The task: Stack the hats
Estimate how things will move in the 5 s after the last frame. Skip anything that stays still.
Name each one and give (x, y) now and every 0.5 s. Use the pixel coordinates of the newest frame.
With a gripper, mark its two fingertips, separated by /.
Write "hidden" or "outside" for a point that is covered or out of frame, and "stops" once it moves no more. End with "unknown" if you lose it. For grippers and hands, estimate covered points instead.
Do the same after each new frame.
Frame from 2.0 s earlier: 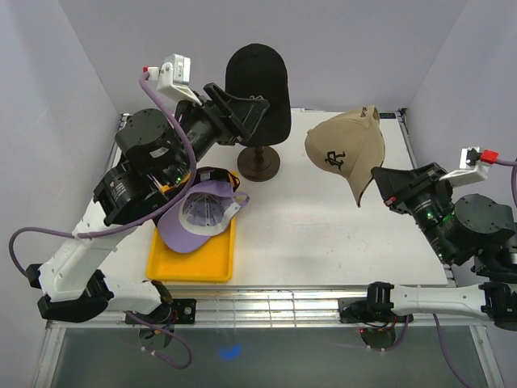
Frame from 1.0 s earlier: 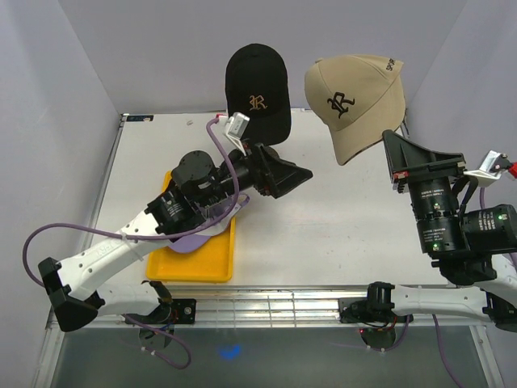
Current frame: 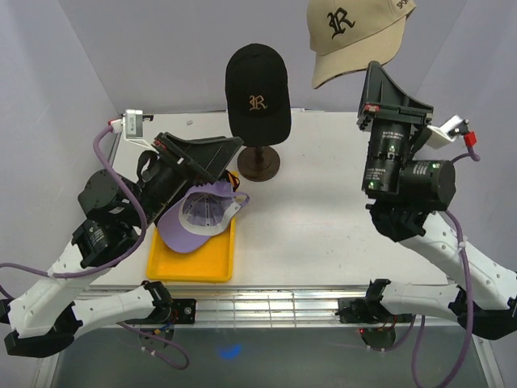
tan cap: (357, 28) (294, 24) (259, 23) (258, 46) (263, 61) (260, 69) (259, 76) (259, 82) (259, 86) (259, 89) (258, 92)
robot's left gripper: (227, 137)/(241, 137) (215, 141)/(232, 140) (225, 143)/(245, 143) (224, 142)/(244, 141) (221, 143)/(243, 141) (228, 133)/(256, 129) (219, 118)/(246, 110) (231, 85)/(256, 76) (235, 86)/(262, 78) (235, 92)/(262, 84) (236, 98)/(262, 91)
robot's right gripper: (375, 62)/(375, 62) (326, 24)/(326, 24) (306, 40)/(306, 40) (301, 72)/(301, 72) (298, 92)/(298, 92) (290, 107)/(290, 107) (286, 115)/(286, 115) (285, 122)/(285, 122) (282, 128)/(282, 128) (279, 132)/(279, 132) (282, 134)/(278, 140)

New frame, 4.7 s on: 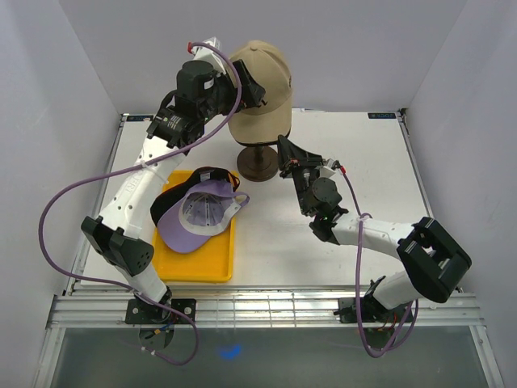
purple LA cap: (200, 215) (200, 215) (200, 215) (200, 215) (200, 215) (200, 215) (203, 216) (201, 214) (200, 208) (231, 198) (269, 178)
black NY cap: (192, 199) (192, 199) (192, 199) (192, 199) (192, 199) (192, 199) (190, 207) (189, 210) stops
robot's left gripper: (236, 98)/(263, 90) (236, 98)/(262, 91) (235, 99)/(261, 92) (224, 104)/(250, 98) (179, 132)/(207, 126) (161, 154)/(188, 147) (162, 159)/(190, 153) (165, 161)/(193, 154) (172, 146)/(198, 138) (175, 130)/(198, 120) (203, 149)/(218, 140)
robot's right gripper: (279, 136)/(279, 137) (285, 132)/(278, 142) (289, 134)/(283, 150) (281, 145)/(286, 160) (211, 198)/(225, 205) (178, 195)/(192, 201) (183, 204)/(185, 205) (191, 210)/(191, 210) (200, 206)/(200, 206) (248, 204)/(248, 204) (295, 185)/(295, 185)

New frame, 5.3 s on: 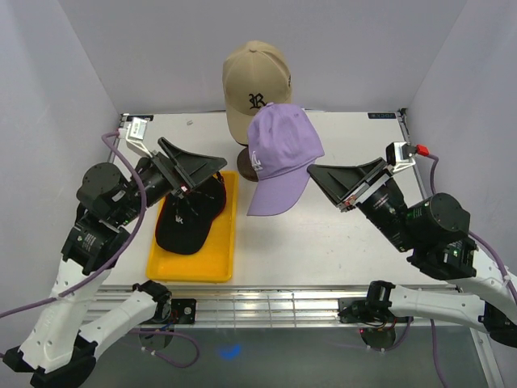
purple LA cap: (282, 156) (283, 141) (268, 132) (243, 127) (244, 120) (227, 110) (229, 93) (233, 53) (252, 24) (265, 15) (259, 40)
robot's left gripper: (215, 166)/(225, 158) (232, 172)/(231, 160) (233, 169)/(218, 157) (230, 166)/(210, 155) (220, 159)/(210, 155) (204, 154)/(204, 154) (209, 136)/(209, 136) (213, 94)/(213, 94) (232, 39)/(232, 39) (242, 39)/(242, 39) (239, 65)/(239, 65)
robot's right gripper: (306, 166)/(306, 166) (306, 155)/(306, 155) (300, 144)/(300, 144) (276, 138)/(276, 138) (283, 136)/(283, 136) (271, 130)/(266, 134) (262, 144)/(254, 151) (257, 107)/(257, 107) (268, 55)/(268, 55) (270, 58)/(270, 58) (267, 81)/(267, 81)

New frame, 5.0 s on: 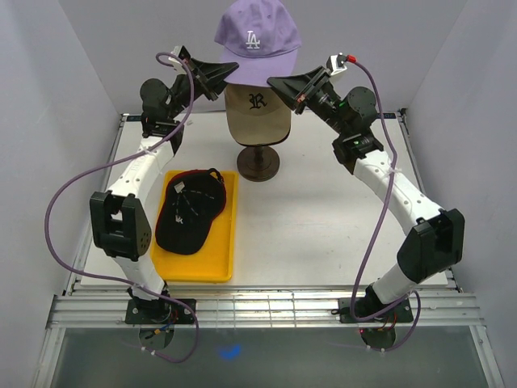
purple LA cap: (258, 42) (258, 53) (257, 63) (255, 72) (257, 83) (258, 88) (258, 90) (262, 88) stops
robot's left gripper: (239, 65)/(239, 65) (236, 77)/(236, 77) (237, 90)/(237, 90) (237, 102)/(237, 102) (240, 114)/(240, 114) (243, 122)/(243, 122) (244, 126)/(244, 126) (240, 137)/(238, 129) (239, 138)/(236, 128) (237, 138)/(234, 128) (225, 141)/(224, 132)
robot's right gripper: (267, 81)/(267, 81) (265, 93)/(265, 93) (268, 104)/(268, 104) (269, 113)/(269, 113) (273, 124)/(273, 124) (276, 129)/(276, 129) (277, 132)/(277, 132) (285, 127)/(285, 127) (289, 123)/(289, 126) (296, 122)/(296, 129) (309, 128)/(311, 137)

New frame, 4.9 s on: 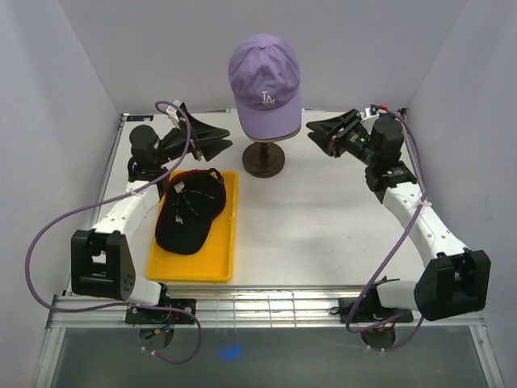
robot's left gripper: (231, 141)/(228, 132) (180, 155)/(187, 149) (163, 197)/(175, 191) (163, 204)/(174, 199) (165, 204)/(173, 200) (165, 203)/(173, 200) (162, 201)/(171, 198) (165, 201)/(171, 200) (167, 201)/(167, 201) (169, 188)/(169, 188) (155, 161)/(168, 154)
robot's right gripper: (307, 124)/(308, 133) (302, 163)/(307, 168) (284, 193)/(291, 197) (278, 197)/(285, 201) (277, 199)/(284, 203) (276, 201)/(283, 204) (273, 202)/(280, 205) (272, 202)/(279, 205) (271, 204)/(278, 207) (259, 204)/(267, 206) (194, 217)/(208, 215)

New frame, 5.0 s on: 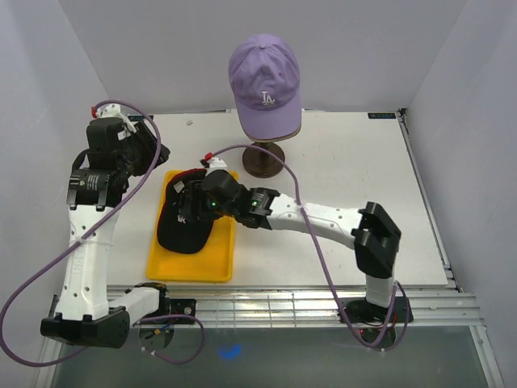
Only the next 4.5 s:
black NY cap: (191, 210) (191, 211) (193, 209) (195, 206) (196, 208) (205, 210) (216, 210) (219, 211) stops
robot's left gripper: (152, 158)/(167, 150) (155, 159)/(171, 148) (160, 166)/(175, 156) (161, 164)/(176, 154) (166, 165)/(181, 154) (178, 181)/(190, 172) (191, 197)/(194, 194) (199, 201)/(202, 199) stops
robot's right gripper: (183, 212)/(198, 210) (160, 206)/(176, 203) (174, 207)/(174, 207) (178, 201)/(178, 201) (191, 203)/(191, 203) (229, 209)/(229, 209) (237, 208)/(237, 208) (236, 207)/(242, 211) (240, 214)/(247, 216) (243, 225)/(250, 227)

